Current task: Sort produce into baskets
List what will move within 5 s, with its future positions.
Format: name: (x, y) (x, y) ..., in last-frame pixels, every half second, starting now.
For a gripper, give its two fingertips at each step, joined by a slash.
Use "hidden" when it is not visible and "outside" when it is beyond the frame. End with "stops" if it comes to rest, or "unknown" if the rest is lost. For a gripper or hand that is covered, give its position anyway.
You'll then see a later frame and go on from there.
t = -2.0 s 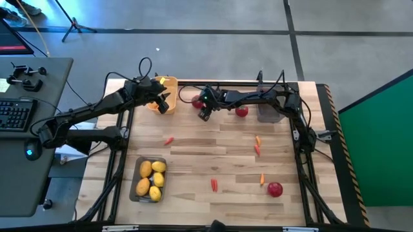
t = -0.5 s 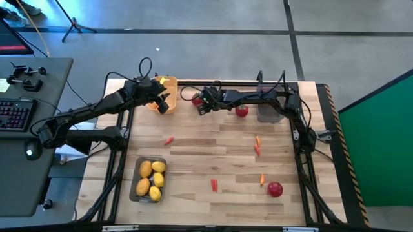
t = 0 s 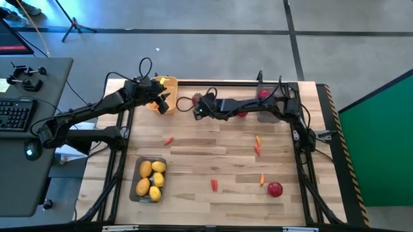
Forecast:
small orange carrot: hidden hidden hidden hidden hidden hidden hidden hidden (184, 115) (182, 107) (176, 102)
robot's left gripper: (167, 89)/(170, 93) (167, 89)/(170, 93) (167, 89)/(170, 93) (166, 89)/(169, 93) (166, 89)/(169, 93) (166, 89)/(169, 93) (166, 89)/(169, 93) (166, 89)/(169, 93) (166, 89)/(168, 93) (168, 89)/(168, 90) (162, 88)/(162, 88)
robot's right gripper: (203, 107)/(210, 105) (203, 108)/(210, 105) (209, 111)/(210, 110) (206, 114)/(207, 114) (203, 110)/(209, 107) (205, 103)/(212, 101) (206, 105)/(212, 104) (208, 108)/(209, 108) (200, 122)/(200, 122) (181, 106)/(181, 106) (174, 101)/(174, 101)

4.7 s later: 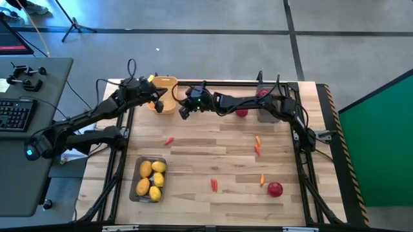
small orange carrot: (181, 102) (172, 102) (170, 103) hidden hidden hidden (168, 105) stops
red chili pepper: (257, 150) (257, 150) (257, 150) (257, 150) (257, 150) (257, 150) (257, 150) (257, 150) hidden hidden (210, 128)
robot's right gripper: (180, 103)/(180, 103) (171, 101)/(171, 101) (169, 105)/(172, 101) (171, 105)/(171, 105) (171, 107)/(171, 107) (193, 112)/(193, 112) (220, 139)/(220, 139) (252, 154)/(257, 151) (257, 155)/(262, 153) (245, 151)/(245, 151) (211, 130)/(211, 130)

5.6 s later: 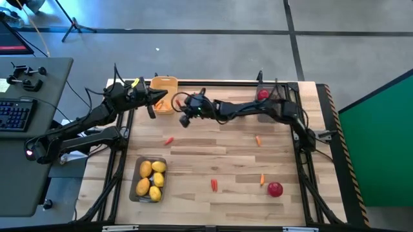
red chili pepper: (179, 104) (167, 103) (162, 105) stops
robot's left gripper: (167, 91)/(167, 91) (167, 91)/(167, 91) (167, 91)/(167, 91) (167, 92)/(167, 92) (169, 96)/(169, 96) (179, 124)/(179, 124) (188, 154)/(188, 154) (204, 172)/(201, 176) (212, 178)/(209, 182) stops
robot's right gripper: (180, 108)/(180, 108) (171, 106)/(171, 106) (170, 108)/(173, 104) (174, 113)/(174, 113) (193, 119)/(193, 119) (216, 121)/(216, 121) (219, 123)/(219, 123) (220, 125)/(220, 125) stops

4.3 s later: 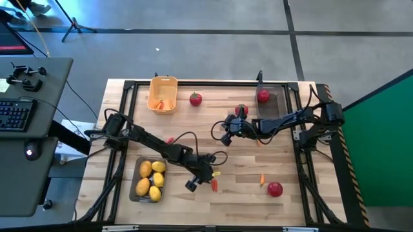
red chili pepper: (213, 185) (213, 185) (213, 185) (210, 180) (208, 175) (203, 161) (183, 115) (168, 98) hidden hidden hidden
robot's left gripper: (213, 179)/(210, 183) (215, 179)/(212, 183) (215, 179)/(212, 183) (214, 182)/(211, 186) (212, 183)/(212, 183) (201, 160)/(201, 160) (180, 116)/(180, 116) (163, 98)/(163, 98) (162, 97)/(165, 99) (168, 107)/(170, 112) (170, 132)/(172, 137)

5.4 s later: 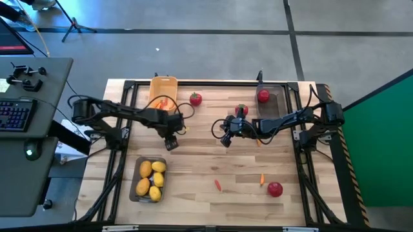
robot's left gripper: (171, 135)/(173, 141) (171, 135)/(172, 137) (169, 120)/(169, 120) (168, 139)/(165, 143) (168, 141)/(165, 145) (168, 141)/(166, 142) (170, 138)/(170, 138) (170, 131)/(167, 135) (169, 131)/(167, 134) (170, 120)/(169, 120) (165, 92)/(166, 92)

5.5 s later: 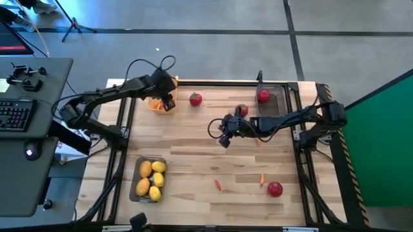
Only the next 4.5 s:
small orange carrot: (258, 140) (258, 140) hidden hidden hidden hidden hidden hidden (190, 108) (176, 94)
robot's left gripper: (170, 92)/(172, 96) (177, 95)/(177, 96) (183, 111)/(183, 112) (184, 118)/(184, 119) (184, 119)/(184, 120) (183, 121)/(183, 122) (183, 121)/(183, 122) (181, 119)/(181, 119) (173, 115)/(173, 115) (171, 114)/(171, 114)
robot's right gripper: (219, 128)/(220, 126) (241, 135)/(246, 131) (249, 150)/(254, 147) (243, 155)/(248, 152) (257, 138)/(262, 136) (256, 140)/(261, 137) (256, 141)/(258, 140) (228, 134)/(228, 134) (190, 108)/(190, 108) (173, 95)/(173, 95)

